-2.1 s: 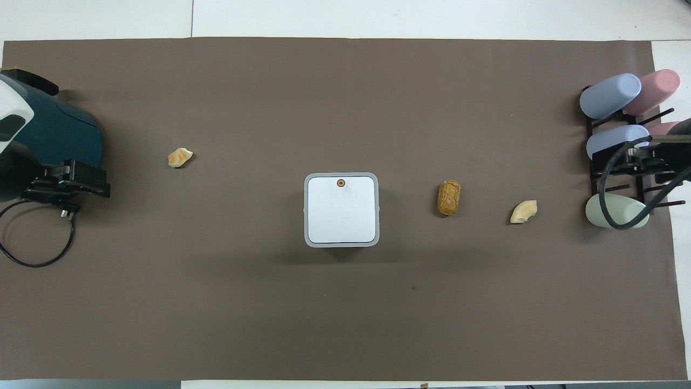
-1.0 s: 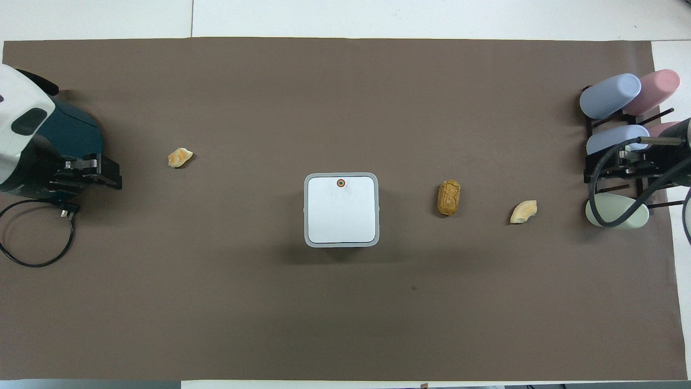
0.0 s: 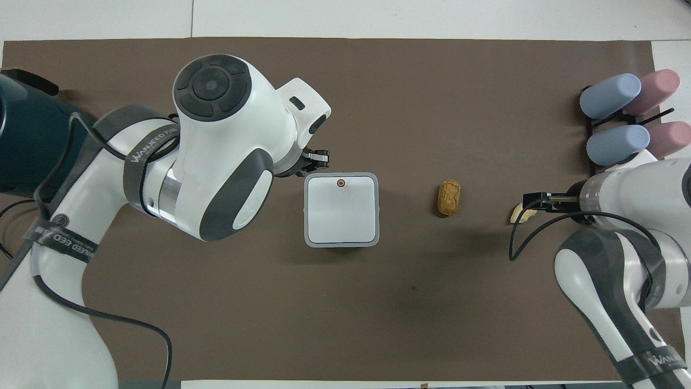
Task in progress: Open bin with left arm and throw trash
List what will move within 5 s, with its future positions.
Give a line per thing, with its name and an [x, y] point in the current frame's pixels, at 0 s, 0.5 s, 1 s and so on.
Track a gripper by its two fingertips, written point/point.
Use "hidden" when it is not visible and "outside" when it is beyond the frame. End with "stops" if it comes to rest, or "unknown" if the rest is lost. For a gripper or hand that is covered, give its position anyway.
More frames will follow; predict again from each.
white bin lid: [341, 210] [341, 210] [341, 210] [341, 210] [341, 210] [341, 210] [341, 214] [341, 236] stops
pale crescent food scrap: [524, 212] [524, 212] [524, 212] [524, 212] [525, 209] [529, 199] [540, 190] [547, 184] [500, 178] [403, 185] [360, 180]
robot's left gripper: [299, 169]/[299, 169] [329, 170]/[329, 170] [337, 174]/[337, 174] [336, 177]/[336, 177] [336, 178]/[336, 178] [337, 178]/[336, 178] [331, 178]/[331, 178] [281, 174]/[281, 174] [192, 173]/[191, 173] [118, 176]/[115, 176] [116, 187]/[72, 181]
robot's right gripper: [573, 208]/[529, 204] [544, 194]/[506, 191] [538, 205]/[500, 202] [545, 211]/[507, 212] [542, 217]/[506, 217] [528, 214]/[520, 214] [539, 204]/[536, 204] [549, 202]/[546, 202] [501, 196]/[498, 196] [404, 204]/[401, 205] [360, 197]/[357, 198]

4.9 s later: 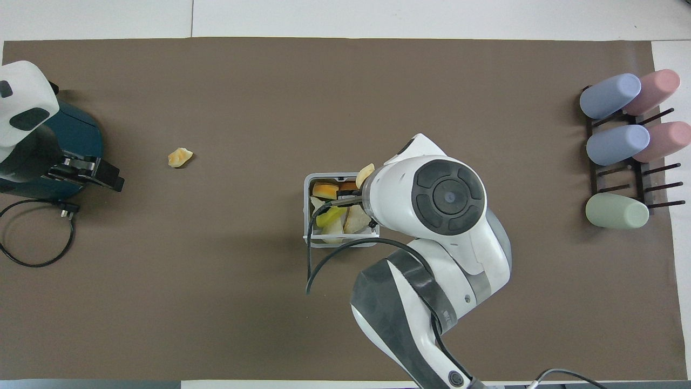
pale crescent food scrap: [365, 177] [349, 188] [353, 208] [357, 213] stops
small tan bread scrap: [180, 158] [180, 158] [180, 158] [180, 158] [180, 158] [180, 158] [185, 154] [204, 142] [314, 187] [335, 196] [335, 196]
golden brown bread piece: hidden hidden hidden hidden [449, 198] [449, 198] [449, 198] [448, 198] [447, 198] [453, 189] [477, 198]
robot's left gripper: [117, 183]/[84, 179] [112, 191]/[59, 184] [126, 175]/[75, 168] [171, 161]/[130, 152] [188, 161]/[153, 149] [190, 158]/[159, 148] [177, 152]/[173, 151] [206, 136]/[203, 136] [323, 176]/[320, 176] [330, 195]/[324, 195] [339, 186]/[293, 187]
robot's right gripper: [365, 196]/[363, 196] [349, 207]/[346, 207] [347, 209]/[340, 209] [374, 200]/[334, 199] [450, 173]/[404, 167] [500, 178]/[458, 168] [483, 192]/[447, 183] [462, 199]/[427, 190] [456, 198]/[433, 192] [458, 188]/[442, 184] [484, 197]/[465, 192]

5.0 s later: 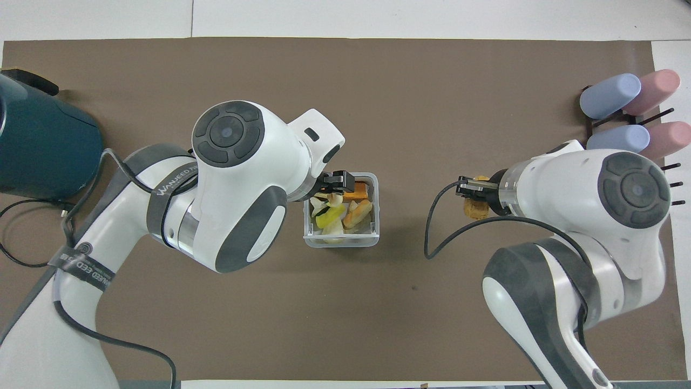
small tan bread scrap: [335, 196] [362, 198] [365, 196] hidden hidden hidden [365, 196] stops
golden brown bread piece: [477, 198] [486, 208] [460, 204] [391, 208] [345, 211] [353, 217] [359, 220] stops
robot's left gripper: [339, 187]/[293, 187] [338, 188]/[292, 189] [312, 168]/[266, 174] [174, 149]/[122, 157] [114, 178]/[55, 179] [106, 169]/[46, 170] [109, 159]/[52, 162] [98, 170]/[41, 175] [99, 176]/[41, 180] stops
robot's right gripper: [484, 196]/[465, 192] [493, 206]/[473, 202] [465, 201]/[445, 198] [386, 201]/[367, 200] [353, 209]/[334, 208] [368, 210]/[324, 208] [445, 185]/[398, 176] [546, 176]/[497, 168] [602, 184]/[549, 174] [628, 185]/[570, 176] [639, 182]/[578, 177]

